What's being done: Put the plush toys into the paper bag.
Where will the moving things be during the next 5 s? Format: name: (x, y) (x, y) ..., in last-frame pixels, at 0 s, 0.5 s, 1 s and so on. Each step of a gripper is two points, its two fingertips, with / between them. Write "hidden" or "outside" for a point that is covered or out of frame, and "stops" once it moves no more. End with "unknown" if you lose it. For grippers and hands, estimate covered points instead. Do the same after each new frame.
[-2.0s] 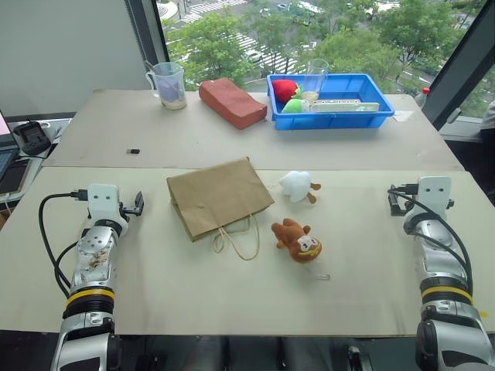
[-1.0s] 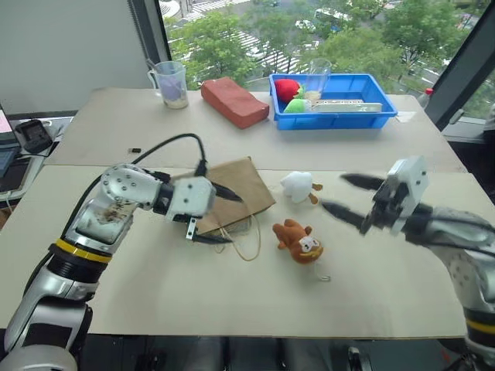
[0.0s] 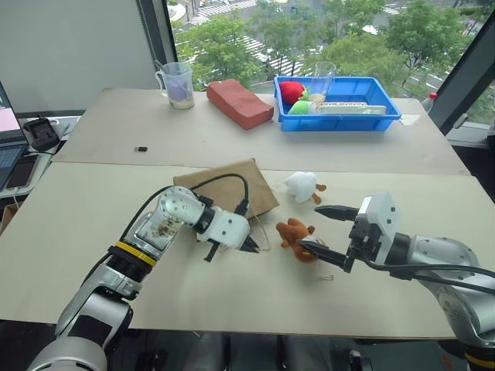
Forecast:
brown paper bag: (225, 198) (224, 193) (217, 190) (207, 189) (197, 183) (198, 182) (198, 181) (198, 178) (202, 185) stops
brown monkey plush toy: (299, 240) (299, 240) (298, 241) (296, 241) (295, 242) (295, 242) (296, 242) (300, 242) (299, 241) (295, 238) (290, 233)
left gripper: (259, 248)/(258, 253) (257, 195)/(255, 201) (250, 167)/(248, 173) (242, 142)/(241, 147) (232, 106)/(232, 110) (234, 114)/(234, 118) (236, 123)/(237, 126) (239, 131)/(239, 134) (240, 158)/(240, 161) stops
right gripper: (296, 241)/(314, 209) (288, 229)/(304, 202) (268, 219)/(278, 205) (243, 215)/(250, 207) (223, 213)/(226, 209) (225, 203)/(228, 200) (228, 193)/(230, 190) (241, 158)/(243, 155) (301, 241)/(314, 219) (302, 259)/(312, 238) (312, 247)/(316, 237)

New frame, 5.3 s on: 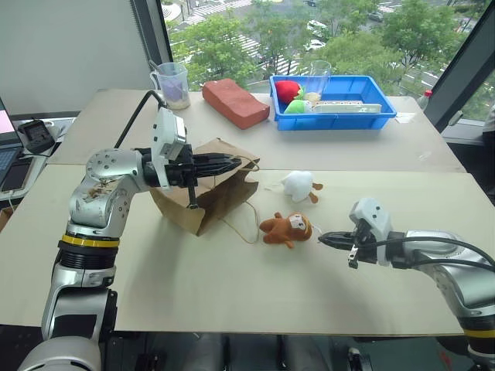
brown monkey plush toy: (287, 230) (287, 229) (288, 228) (274, 207) (240, 194) (232, 198) (225, 198) stops
white plush toy with brown feet: (299, 186) (299, 186) (299, 186) (299, 186) (299, 186) (299, 186) (295, 185) (294, 184) (288, 182) (266, 188) (245, 200)
left gripper: (241, 160)/(241, 164) (241, 160)/(241, 164) (241, 160)/(241, 163) (244, 155)/(244, 159) (251, 148)/(251, 151) stops
right gripper: (318, 240)/(319, 237) (309, 235)/(313, 230) (298, 233)/(305, 225) (278, 211)/(286, 201) (244, 197)/(253, 188) (231, 200)/(250, 189) (267, 192)/(290, 177) (286, 187)/(307, 172) (277, 187)/(294, 175) (259, 195)/(273, 185) (233, 206)/(249, 192)

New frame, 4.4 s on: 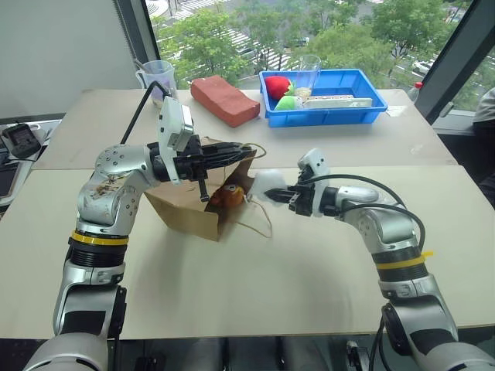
brown paper bag: (202, 190) (201, 193) (201, 196) (203, 196) (202, 196) (203, 196) (240, 185) (261, 179) (258, 182) (254, 187) (232, 185)
brown monkey plush toy: (222, 196) (224, 198) (225, 201) (230, 201) (230, 200) (231, 200) (252, 179) (265, 176) (260, 181) (254, 185) hidden
white plush toy with brown feet: (271, 185) (249, 198) (228, 210) (222, 220) (221, 220) (222, 220) (249, 195) (262, 193) hidden hidden hidden
left gripper: (251, 147)/(251, 151) (255, 148)/(255, 152) (258, 150)/(258, 154) (258, 149)/(258, 153) (258, 149)/(258, 153) (258, 149)/(258, 153) (274, 117)/(274, 121) (275, 112)/(275, 116) (272, 118)/(272, 122) (272, 119)/(272, 124) (274, 113)/(274, 118)
right gripper: (264, 192)/(278, 183) (238, 204)/(254, 190) (213, 216)/(230, 197) (225, 215)/(244, 193) (254, 246)/(266, 219) (259, 236)/(263, 229) (279, 180)/(282, 177) (281, 145)/(285, 142) (266, 147)/(269, 143) (251, 150)/(254, 146) (250, 142)/(253, 138)

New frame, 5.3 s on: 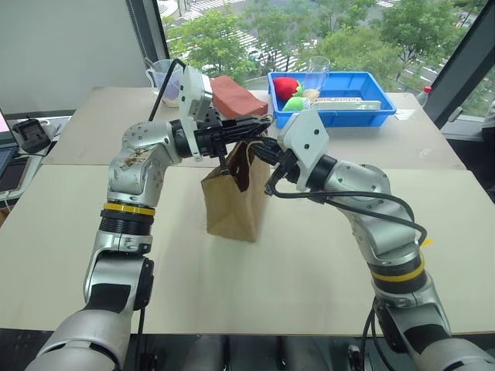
brown paper bag: (237, 188) (235, 192) (239, 192) (242, 192) (245, 192) (248, 193) (251, 194) (254, 195) (260, 195) (273, 205) (292, 220)
left gripper: (271, 119)/(271, 124) (262, 150)/(262, 154) (245, 167)/(251, 179) (227, 185)/(240, 208) (210, 203)/(230, 237) (222, 202)/(246, 233) (234, 206)/(260, 235) (239, 208)/(261, 233) (238, 207)/(244, 213) (245, 212)/(247, 214) (254, 216)/(258, 218)
right gripper: (251, 145)/(254, 141) (241, 163)/(244, 159) (256, 170)/(261, 156) (276, 177)/(284, 150) (297, 184)/(308, 145) (284, 204)/(290, 180) (267, 221)/(269, 214) (251, 220)/(253, 217) (257, 209)/(259, 206) (302, 196)/(307, 179) (346, 192)/(357, 151)

